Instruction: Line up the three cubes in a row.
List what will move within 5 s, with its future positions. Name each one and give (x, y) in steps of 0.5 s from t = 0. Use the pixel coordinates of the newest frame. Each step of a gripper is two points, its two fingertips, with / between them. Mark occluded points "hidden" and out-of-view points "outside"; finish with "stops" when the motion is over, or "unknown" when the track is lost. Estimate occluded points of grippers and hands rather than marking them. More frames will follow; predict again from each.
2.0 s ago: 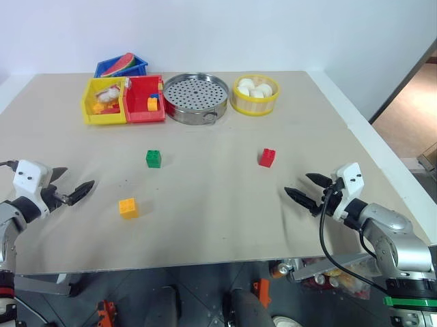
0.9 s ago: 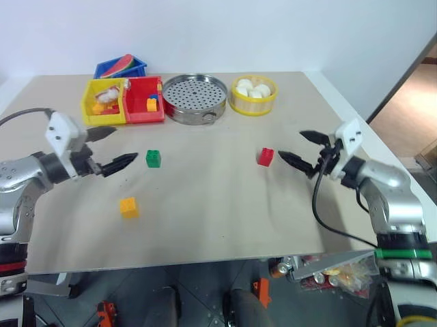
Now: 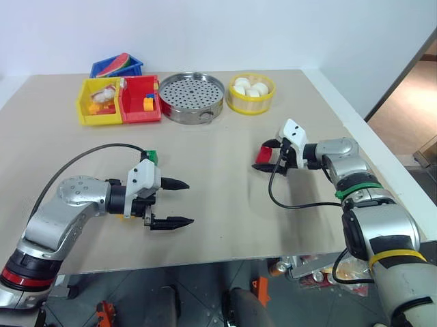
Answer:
red cube: (266, 157) (266, 157) (266, 157) (263, 156) (257, 158) (240, 189) (240, 186) (240, 187) stops
left gripper: (190, 187)/(195, 220) (189, 187)/(195, 219) (189, 185)/(195, 217) (188, 187)/(194, 219) (187, 189)/(193, 221) (174, 195)/(182, 226) (174, 196)/(183, 227) (175, 190)/(185, 221) (176, 179)/(187, 210) (160, 160)/(178, 185) (134, 140)/(161, 153)
right gripper: (262, 144)/(251, 166) (262, 143)/(250, 163) (261, 143)/(250, 163) (266, 148)/(254, 165) (260, 151)/(253, 163) (240, 179)/(237, 196) (240, 177)/(237, 193) (240, 178)/(237, 195) (239, 179)/(238, 198) (233, 167)/(234, 192) (228, 145)/(228, 174)

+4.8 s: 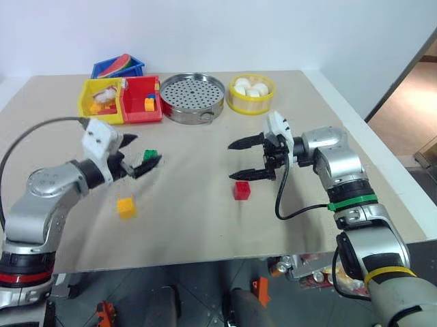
green cube: (152, 159) (152, 159) (152, 158) (152, 158) (158, 161) (188, 175) (209, 188) (213, 193) stops
left gripper: (138, 136)/(162, 155) (127, 144)/(160, 150) (133, 149)/(160, 153) (139, 153)/(159, 156) (150, 158)/(164, 161) (184, 169)/(193, 179) (207, 179)/(212, 194) (210, 184)/(216, 200) (210, 187)/(216, 202) (209, 184)/(214, 205) (200, 174)/(206, 201)
right gripper: (227, 147)/(229, 176) (228, 141)/(227, 170) (228, 140)/(227, 169) (229, 138)/(227, 168) (230, 138)/(228, 168) (235, 138)/(234, 167) (239, 143)/(239, 172) (239, 148)/(241, 178) stops

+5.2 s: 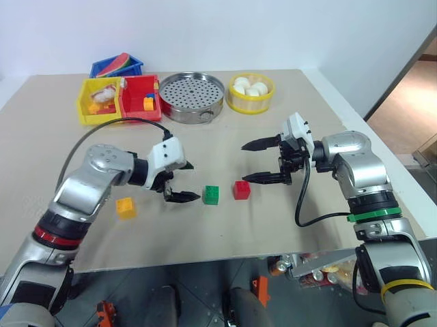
yellow cube: (127, 208) (127, 208) (127, 208) (127, 208) (127, 207) (127, 206) (148, 199) (168, 198) (177, 198) stops
left gripper: (195, 168)/(201, 197) (141, 153)/(167, 172) (97, 189)/(134, 191) (105, 200)/(139, 200) (110, 203)/(137, 202) (117, 206)/(135, 204) (140, 196)/(154, 203) (163, 190)/(170, 204) (173, 189)/(178, 205) stops
right gripper: (241, 149)/(242, 178) (242, 150)/(244, 178) (236, 153)/(239, 181) (238, 153)/(241, 182) (233, 160)/(239, 190) (227, 167)/(237, 199) (228, 167)/(237, 199) (231, 164)/(239, 196) (235, 162)/(242, 193) stops

